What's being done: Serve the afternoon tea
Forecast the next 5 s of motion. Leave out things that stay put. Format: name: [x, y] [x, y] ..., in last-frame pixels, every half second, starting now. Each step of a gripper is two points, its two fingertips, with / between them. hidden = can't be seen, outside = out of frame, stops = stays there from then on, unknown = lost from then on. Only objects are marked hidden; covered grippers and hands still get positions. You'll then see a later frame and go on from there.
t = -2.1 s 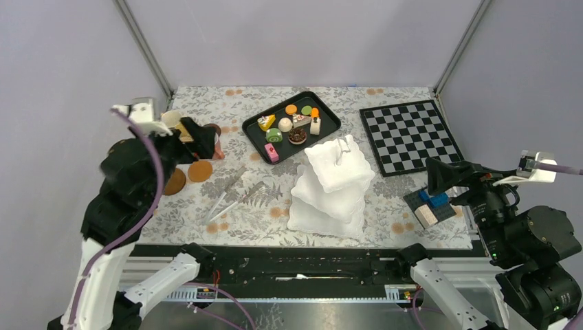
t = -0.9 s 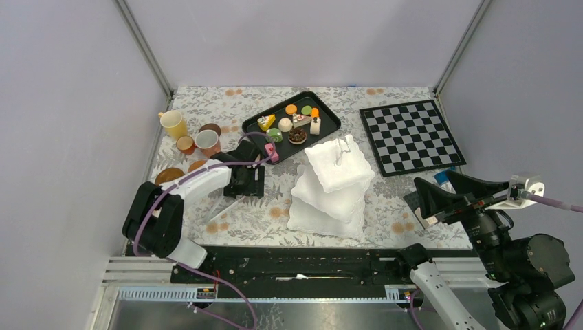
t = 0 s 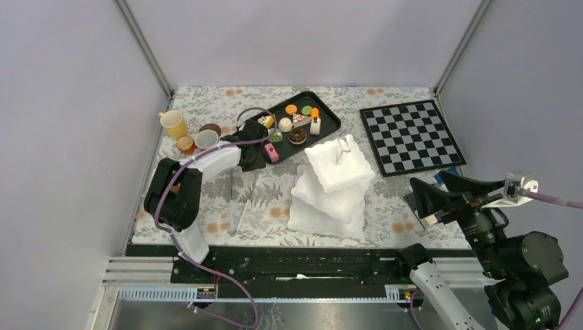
white-handled metal tongs: [240, 201] [240, 201] [240, 201] [240, 201] [244, 199] [251, 196] [251, 195] [250, 190] [243, 178] [243, 166] [254, 158]
robot's left gripper: [253, 169]/[261, 167] [223, 189]/[248, 179] [222, 207]/[245, 196] [234, 209]/[256, 199] [244, 204]/[268, 197] [242, 200]/[262, 194] [244, 198]/[258, 194] [247, 199]/[261, 196] [237, 180]/[252, 176] [235, 170]/[250, 166] [250, 161]/[263, 156]
robot's right gripper: [413, 177]/[441, 170] [403, 176]/[430, 170] [400, 176]/[426, 170] [394, 176]/[419, 171] [389, 175]/[412, 171] [389, 176]/[412, 172] [390, 178]/[413, 173] [391, 178]/[413, 173] [394, 177]/[417, 172] [390, 173]/[413, 168] [375, 162]/[398, 158]

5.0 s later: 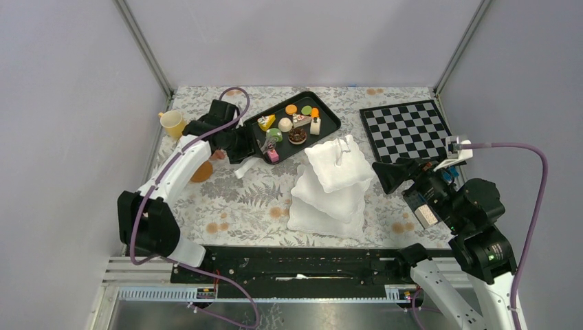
white-handled metal tongs: [255, 158] [262, 157] [268, 158] [271, 166] [275, 168] [275, 167] [276, 166] [276, 165] [276, 166] [274, 161] [270, 152]
robot's left gripper: [251, 161]/[263, 156] [259, 157]/[270, 152] [261, 163]/[273, 157] [264, 169]/[276, 164] [266, 171]/[278, 166] [269, 168]/[281, 163] [271, 168]/[282, 161] [272, 170]/[283, 164] [271, 169]/[280, 164] [270, 167]/[278, 162] [267, 161]/[275, 158]

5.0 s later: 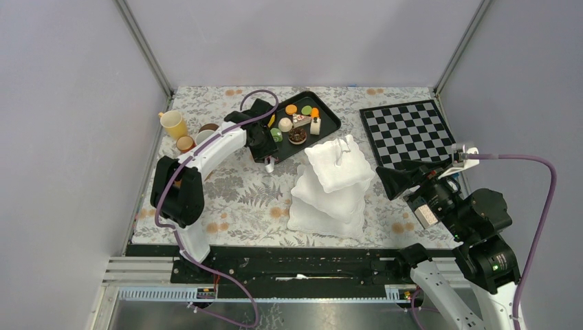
white-handled metal tongs: [270, 151] [263, 149] [255, 155] [261, 184] [271, 190] [280, 191] [284, 191] [288, 191] stops
pink cake piece: [271, 154] [270, 150] [265, 147] [279, 166] [293, 172] [299, 175] hidden hidden hidden hidden hidden
robot's left gripper: [267, 161]/[275, 158] [262, 154]/[270, 151] [253, 157]/[262, 156] [261, 181]/[270, 184] [271, 189]/[279, 191] [284, 191]/[292, 193] [289, 191]/[297, 194] [292, 192]/[299, 195] stops

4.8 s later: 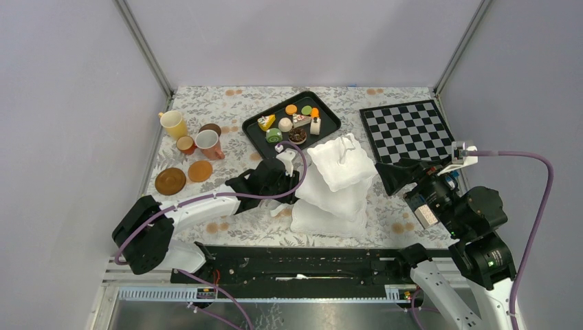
white-handled metal tongs: [291, 191] [287, 190] [260, 179] [241, 164] [258, 135] [256, 129] [254, 135] [257, 138] [257, 139] [249, 145] [242, 163]
green roll cake: [274, 135] [274, 135] [274, 135] [274, 135] [274, 135] [274, 135] [274, 135] [274, 135] [274, 135] [266, 137] [259, 148]
robot's left gripper: [294, 192]/[302, 195] [290, 189]/[302, 193] [272, 190]/[284, 194] [231, 157]/[243, 155] [256, 135]/[266, 135] [249, 131]/[258, 137] [249, 132]/[258, 140] [251, 134]/[261, 142] [252, 137]/[260, 145] [250, 136]/[257, 141] [240, 169]/[250, 171]

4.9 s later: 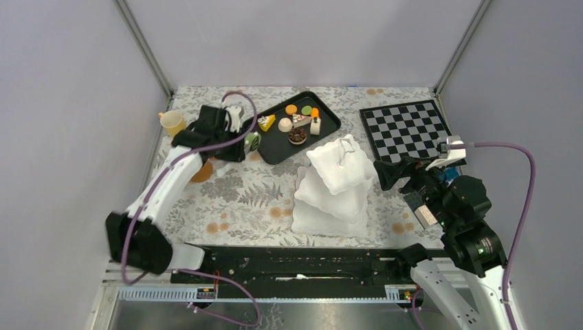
white-handled metal tongs: [236, 155] [265, 194] [294, 234] [311, 235] [327, 232] [334, 227] [334, 225] [326, 228] [306, 233] [280, 211] [246, 160]
green roll cake: [252, 140] [285, 179] [317, 217] hidden hidden hidden hidden hidden hidden hidden hidden
robot's left gripper: [236, 156]/[245, 157] [268, 208]/[277, 211] [292, 233]/[300, 239] [311, 232]/[320, 239] [327, 227]/[336, 234] [330, 225]/[339, 231] [328, 223]/[340, 232] [325, 222]/[336, 231] [306, 227]/[315, 237] [283, 212]/[292, 217] [246, 160]/[258, 159]
robot's right gripper: [376, 161]/[402, 157] [382, 167]/[409, 164] [387, 165]/[414, 163] [386, 164]/[413, 162] [386, 164]/[412, 162] [386, 164]/[413, 163] [386, 165]/[412, 163] [386, 165]/[412, 163] [385, 165]/[411, 163] stops

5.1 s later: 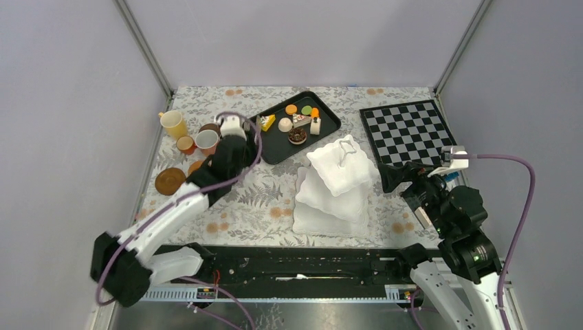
white-handled metal tongs: [241, 152] [272, 126] [285, 113] [284, 120] [284, 122] [283, 122] [283, 124] [281, 121] [271, 115] [247, 157] [269, 195]
pale pink triangular cake slice: [301, 120] [301, 120] [301, 120] [301, 120] [301, 120] [301, 120] [301, 120] [298, 114] [286, 104] [262, 142] [288, 181]
robot's left gripper: [245, 149]/[257, 148] [272, 120]/[281, 119] [280, 113]/[290, 116] [278, 118]/[287, 123] [278, 118]/[288, 124] [276, 119]/[287, 126] [278, 122]/[286, 127] [276, 121]/[284, 125] [263, 104]/[273, 106] [238, 155]/[250, 156] [270, 202]/[280, 205]

